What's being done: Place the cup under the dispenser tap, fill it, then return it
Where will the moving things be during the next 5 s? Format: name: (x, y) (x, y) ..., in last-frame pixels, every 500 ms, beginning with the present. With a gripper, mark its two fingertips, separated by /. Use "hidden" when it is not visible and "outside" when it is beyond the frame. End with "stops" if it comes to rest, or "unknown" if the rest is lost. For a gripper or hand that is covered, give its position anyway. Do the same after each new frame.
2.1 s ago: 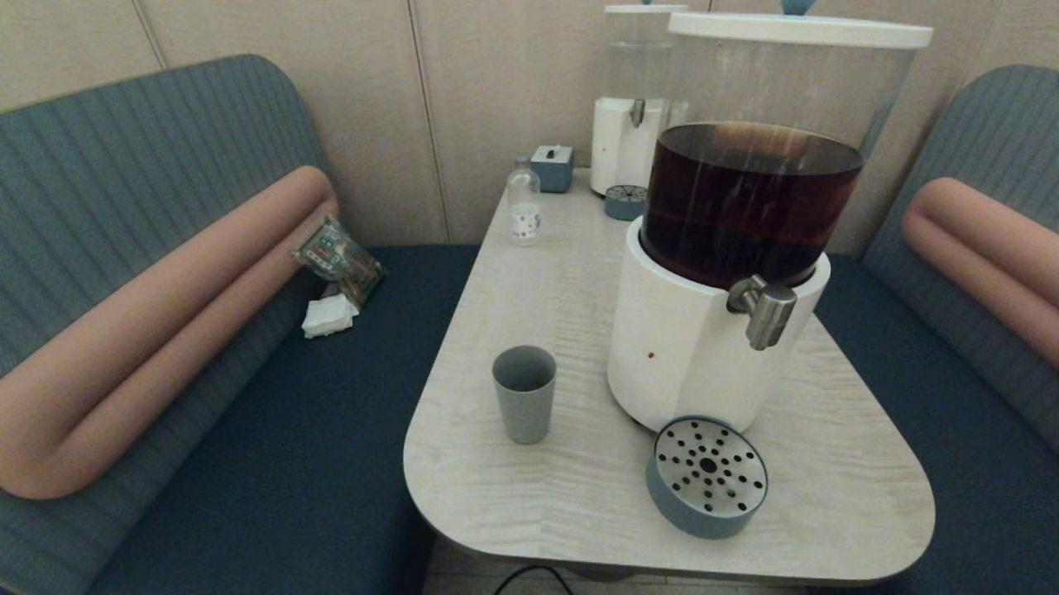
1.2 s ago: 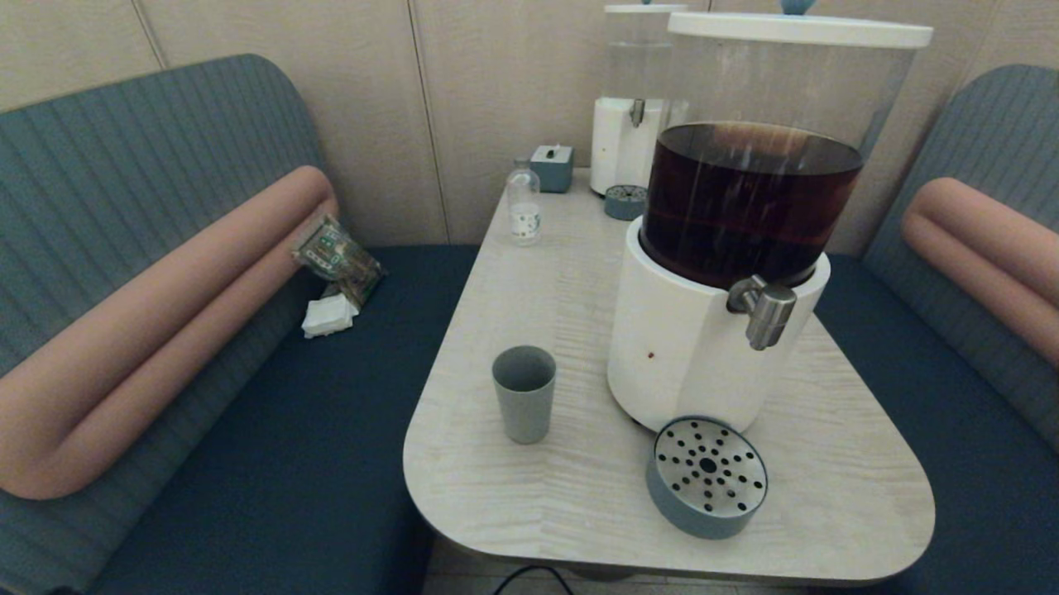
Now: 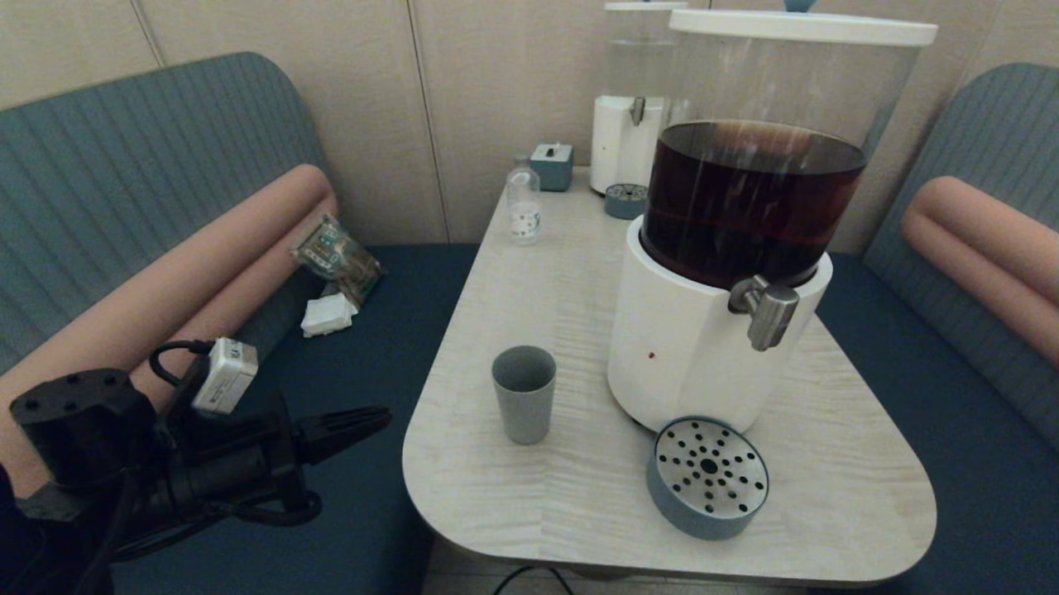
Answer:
grey plastic cup: (525, 393) (525, 393) (525, 393) (525, 393) (525, 393) (523, 391) (519, 385) (577, 388) (657, 391) (689, 402) (699, 410)
robot's left gripper: (383, 408)/(384, 409) (391, 395)/(407, 421) (429, 386)/(452, 427) (473, 376)/(497, 424) (502, 368)/(528, 418) (517, 351)/(550, 395) (524, 360)/(544, 388) (584, 374)/(612, 412) (665, 358)/(707, 401) (688, 370)/(729, 412) (696, 382)/(734, 422)

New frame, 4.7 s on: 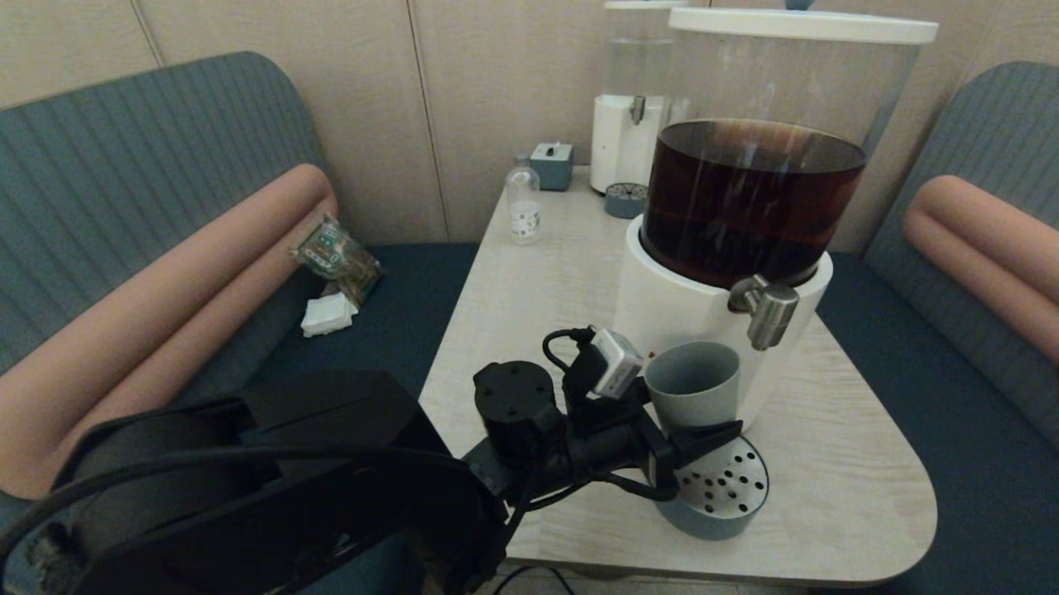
grey plastic cup: (695, 405) (700, 412) (702, 413) (700, 413) (708, 415) (725, 420) stops
robot's left gripper: (692, 372)/(732, 414) (697, 383)/(734, 422) (696, 384)/(732, 422) (695, 386)/(731, 424) (695, 387)/(731, 424) (690, 384)/(738, 435) (686, 383)/(740, 440) (674, 391)/(732, 453) (654, 413)/(715, 486) (587, 418)/(636, 477) (415, 334)/(417, 335)

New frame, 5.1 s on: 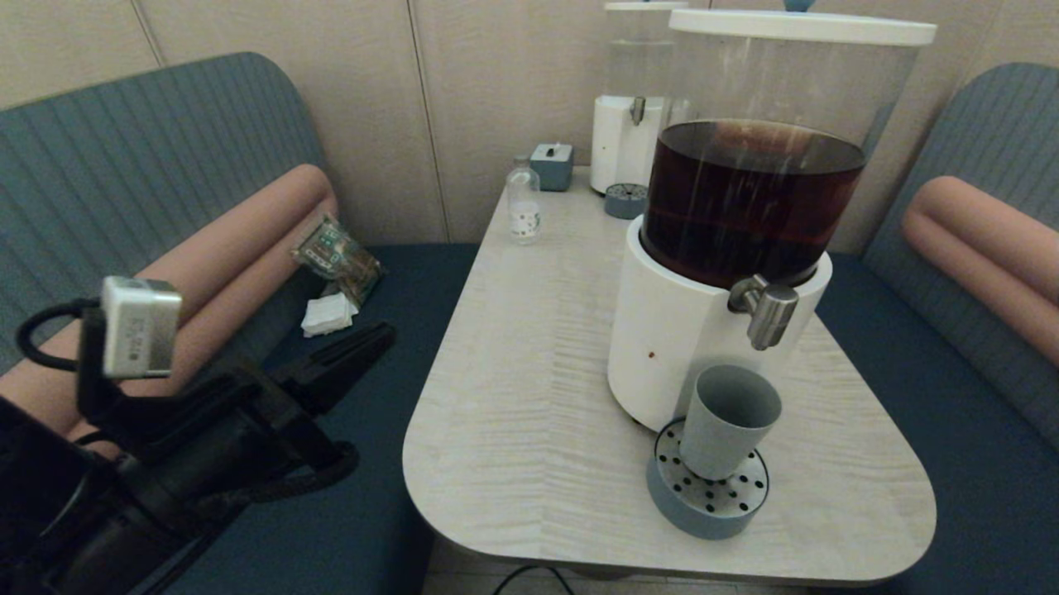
robot's left gripper: (384, 325)/(385, 325) (147, 313)/(149, 313) outside outside outside stops
robot's right gripper: outside outside outside outside outside outside outside (961, 332)/(963, 333) (902, 331)/(904, 331) (854, 321)/(855, 321) (826, 293)/(827, 292)

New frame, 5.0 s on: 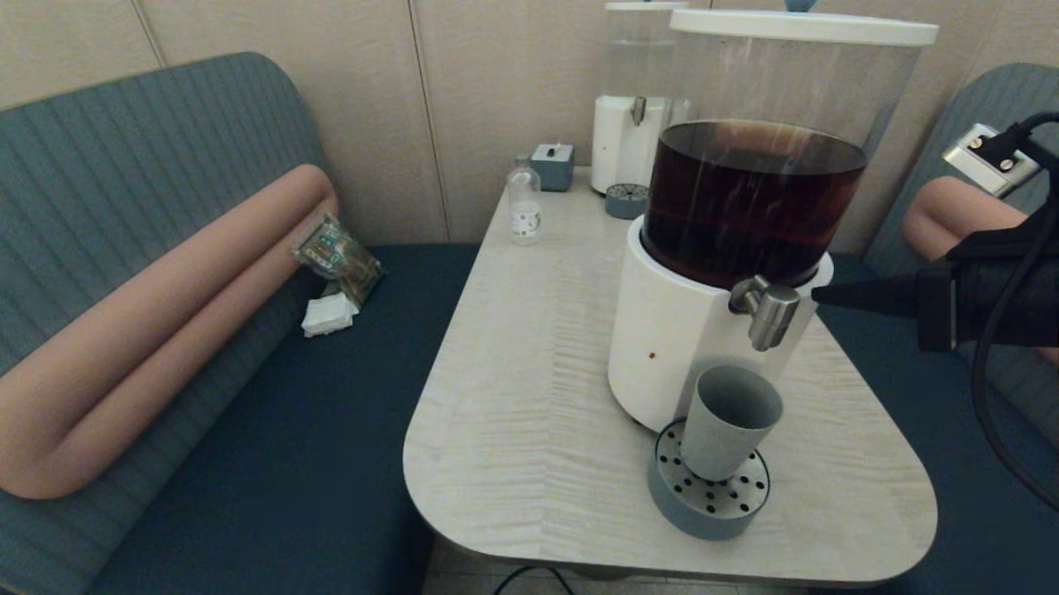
robot's right gripper: (826, 293)/(827, 292) (810, 275)/(812, 274) (791, 285)/(793, 285) (783, 275)/(784, 275) (774, 273)/(776, 272) (762, 272)/(763, 271) (758, 273)/(759, 273) (754, 267)/(756, 267) (754, 254)/(755, 253) (776, 228)/(778, 227) (792, 236)/(794, 235)

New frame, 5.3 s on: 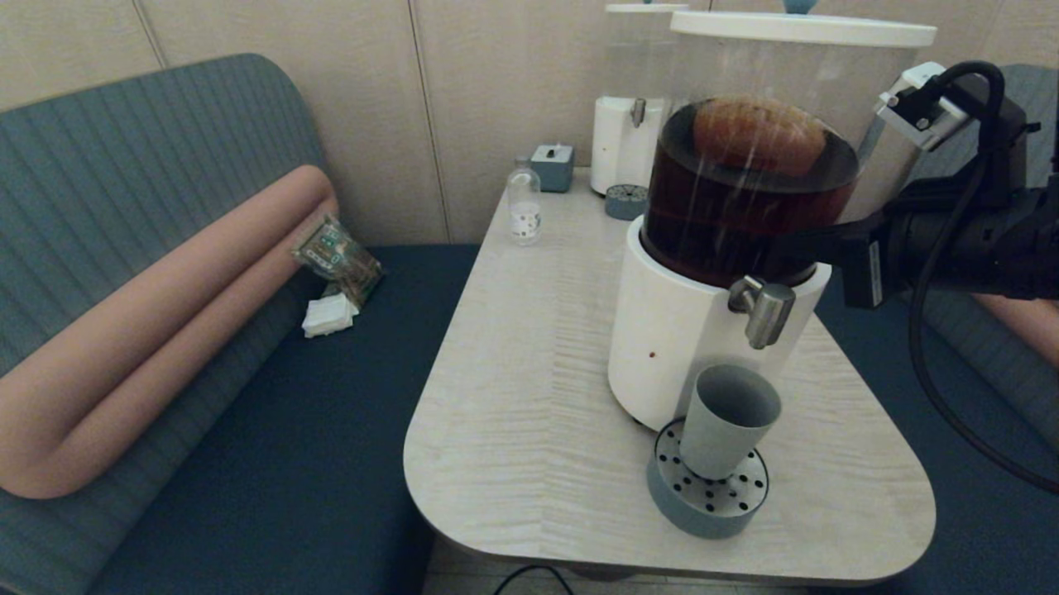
robot's right gripper: (791, 242)/(793, 241) (785, 260)/(787, 259) (776, 268)/(777, 267) (769, 266)/(770, 265) (764, 265)/(765, 264) (760, 268)/(762, 267) (755, 271)/(756, 270) stops

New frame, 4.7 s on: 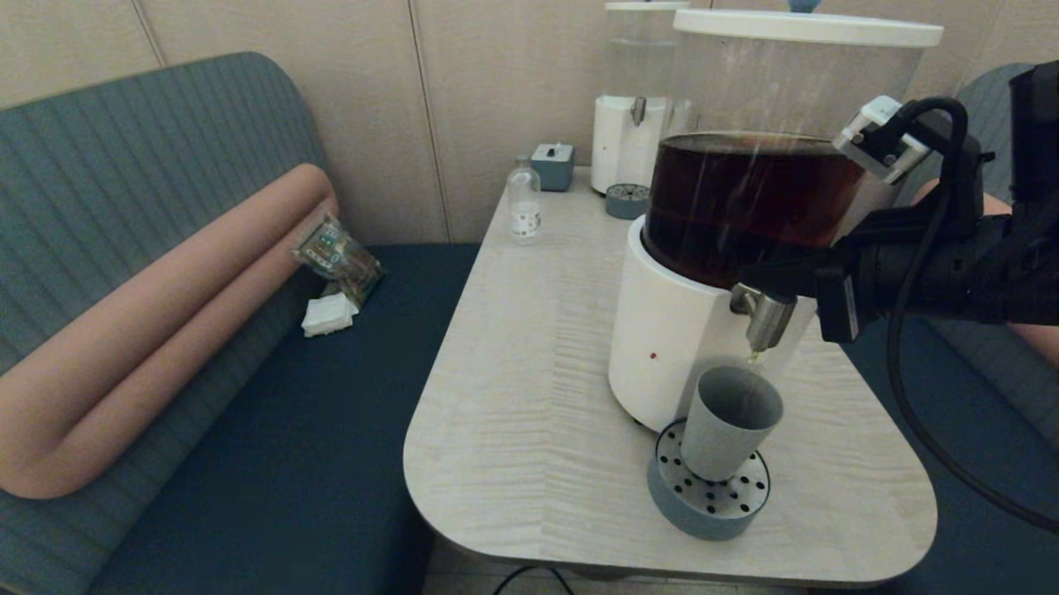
robot's right gripper: (753, 276)/(754, 275) (760, 262)/(762, 260) (834, 271)/(835, 270) (1056, 275)/(1057, 274) outside outside outside outside outside stops

